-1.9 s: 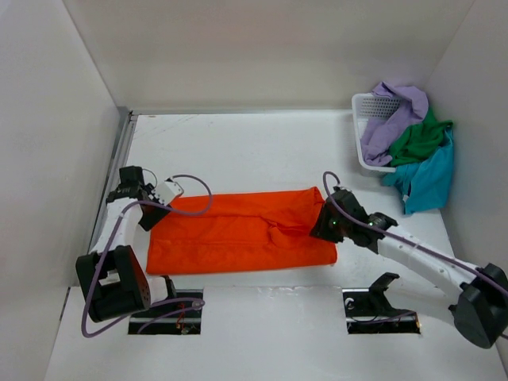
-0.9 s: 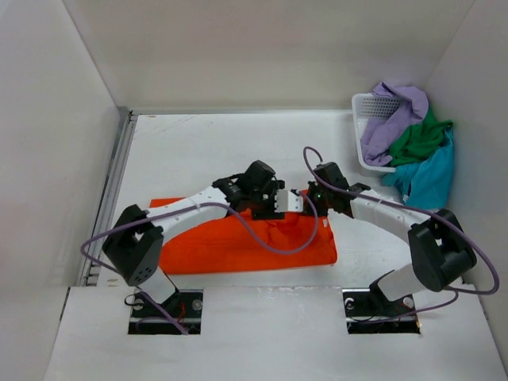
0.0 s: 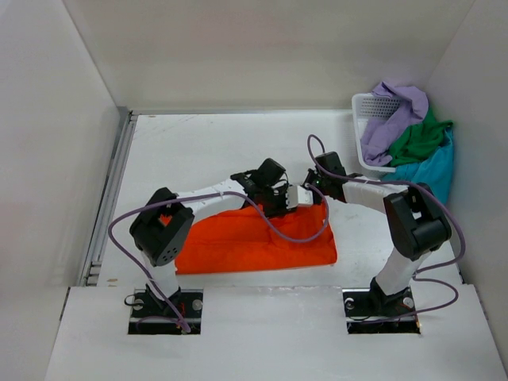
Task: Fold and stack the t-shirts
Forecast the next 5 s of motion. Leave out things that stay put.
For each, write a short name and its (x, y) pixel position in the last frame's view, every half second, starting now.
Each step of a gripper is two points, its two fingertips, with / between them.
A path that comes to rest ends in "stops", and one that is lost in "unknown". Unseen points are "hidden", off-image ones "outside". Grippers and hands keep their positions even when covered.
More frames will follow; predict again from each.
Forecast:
robot's left gripper: (283, 209)/(284, 215) (280, 212)/(280, 220) (274, 216)/(274, 216) (267, 208)/(267, 208) (258, 198)/(259, 202) (277, 214)/(277, 225) (278, 205)/(280, 214) (275, 211)/(276, 216) (268, 210)/(268, 211) (263, 218)/(263, 219) (258, 217)/(258, 228)
robot's right gripper: (293, 199)/(293, 199) (293, 198)/(293, 198) (297, 200)/(297, 200) (299, 208)/(299, 208) (296, 211)/(296, 211) (295, 210)/(295, 210) (295, 209)/(295, 209) (297, 208)/(297, 208) (300, 206)/(300, 206) (301, 224)/(301, 224) (307, 232)/(309, 233)

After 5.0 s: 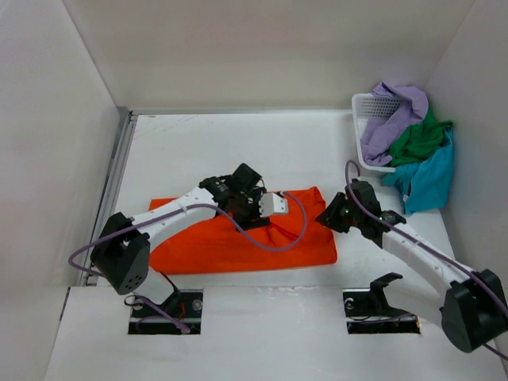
orange t-shirt: (245, 232) (245, 232) (245, 232) (244, 232) (244, 233) (244, 233) (244, 233) (244, 233) (243, 233) (239, 211) (238, 202)
robot's left gripper: (250, 211)/(251, 226) (256, 207)/(259, 222) (264, 214)/(266, 224) (267, 214)/(267, 214) (261, 223)/(261, 226) (251, 201)/(255, 218) (178, 184)/(190, 195) (149, 191)/(163, 199) (149, 198)/(163, 206) (142, 202)/(157, 208) (151, 201)/(166, 207)
robot's right gripper: (316, 218)/(320, 221) (308, 204)/(313, 207) (308, 212)/(310, 213) (309, 209)/(309, 209) (309, 221)/(311, 223) (319, 209)/(320, 210) (313, 198)/(315, 198) (311, 194)/(326, 197) (315, 201)/(315, 201) (290, 144)/(297, 145) (316, 154)/(331, 157)

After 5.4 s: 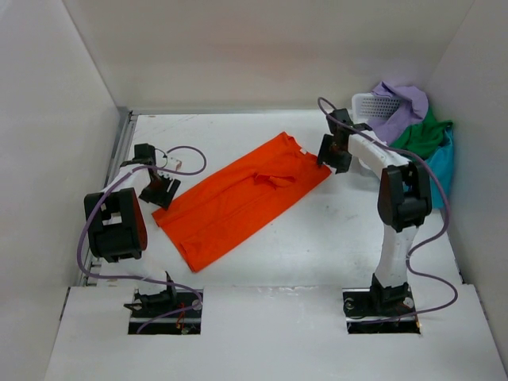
orange t-shirt: (238, 202) (239, 198) (245, 193) (247, 192) (247, 192) (252, 195) (260, 199) (268, 203) stops
robot's left gripper: (151, 202)/(165, 208) (150, 202)/(165, 208) (163, 202)/(177, 209) (174, 214)/(188, 220) (175, 217)/(189, 224) (162, 207)/(178, 213) (177, 187)/(193, 202) (213, 213)/(214, 234) (190, 206)/(203, 224) stops
robot's right gripper: (321, 167)/(336, 172) (318, 168)/(318, 168) (298, 131)/(309, 137) (292, 159)/(309, 164) (248, 246)/(264, 251) (233, 261)/(235, 263) (268, 266)/(268, 266) (305, 273)/(313, 277) (247, 251)/(257, 253) (226, 259)/(237, 261) (231, 265)/(232, 266)

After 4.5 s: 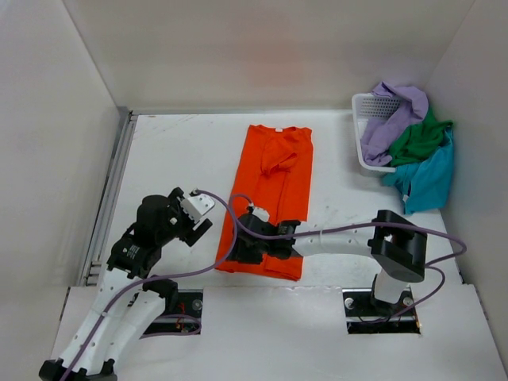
orange t-shirt: (269, 203) (270, 203) (270, 203) (271, 204) (271, 204) (271, 204) (272, 200) (272, 185) (271, 176) (271, 168) (271, 168)
robot's left gripper: (186, 206)/(202, 223) (188, 204)/(204, 221) (192, 205)/(207, 223) (216, 230)/(217, 252) (230, 255)/(220, 274) (236, 264)/(231, 272) (235, 266)/(235, 267) (242, 217)/(242, 217) (247, 158)/(247, 159) (248, 156)/(248, 157) (245, 143)/(249, 155)
robot's right gripper: (227, 258)/(239, 260) (231, 265)/(232, 266) (242, 266)/(242, 266) (252, 272)/(253, 272) (256, 261)/(264, 264) (299, 272)/(311, 278) (298, 275)/(300, 276) (297, 234)/(297, 234) (300, 180)/(300, 180) (300, 173)/(300, 173) (305, 163)/(311, 168)

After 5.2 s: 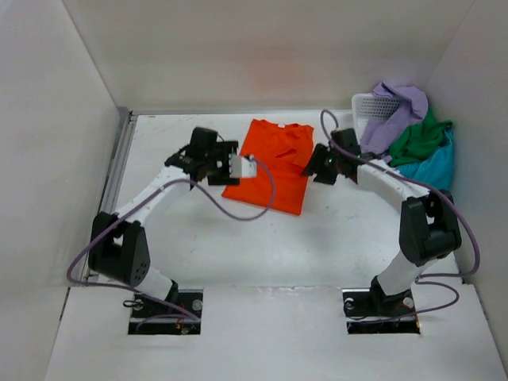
orange t-shirt: (271, 168) (271, 168) (272, 168) (266, 182) (257, 201) (254, 206) (259, 192) (267, 175) (272, 171) stops
robot's left gripper: (226, 154)/(227, 175) (231, 185)/(229, 202) (233, 193)/(233, 196) (231, 205)/(231, 205) (215, 240)/(215, 240) (215, 202)/(215, 202) (227, 180)/(227, 180) (233, 157)/(233, 158) (247, 143)/(248, 144) (228, 116)/(241, 126) (231, 167)/(242, 173)
robot's right gripper: (302, 175)/(314, 181) (292, 204)/(305, 211) (290, 205)/(301, 212) (297, 218)/(297, 218) (292, 247)/(292, 247) (290, 214)/(290, 214) (292, 197)/(292, 197) (296, 185)/(296, 185) (304, 165)/(305, 166) (319, 139)/(328, 145) (301, 190)/(315, 199)

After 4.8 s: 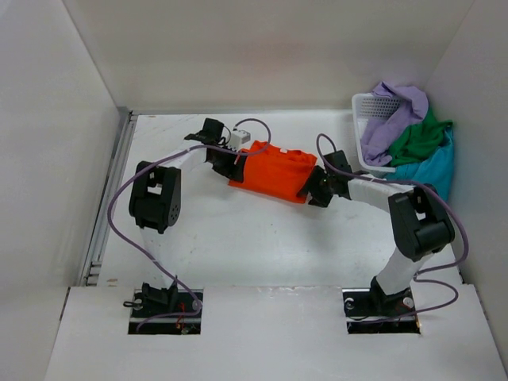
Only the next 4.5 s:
orange t-shirt: (272, 171) (271, 184) (264, 211) (262, 222) (262, 222) (264, 219) (269, 205) (272, 196) stops
robot's left gripper: (233, 175)/(242, 180) (234, 200)/(234, 200) (207, 229)/(216, 234) (218, 205)/(228, 210) (229, 203)/(232, 204) (237, 204)/(237, 204) (250, 164)/(250, 164) (260, 157)/(260, 157) (248, 143)/(258, 149) (236, 154)/(249, 162)
robot's right gripper: (298, 194)/(309, 202) (297, 208)/(297, 208) (298, 244)/(306, 246) (300, 211)/(313, 214) (295, 211)/(304, 213) (297, 208)/(297, 208) (302, 194)/(302, 194) (315, 195)/(315, 195) (311, 180)/(321, 186) (317, 187)/(323, 190)

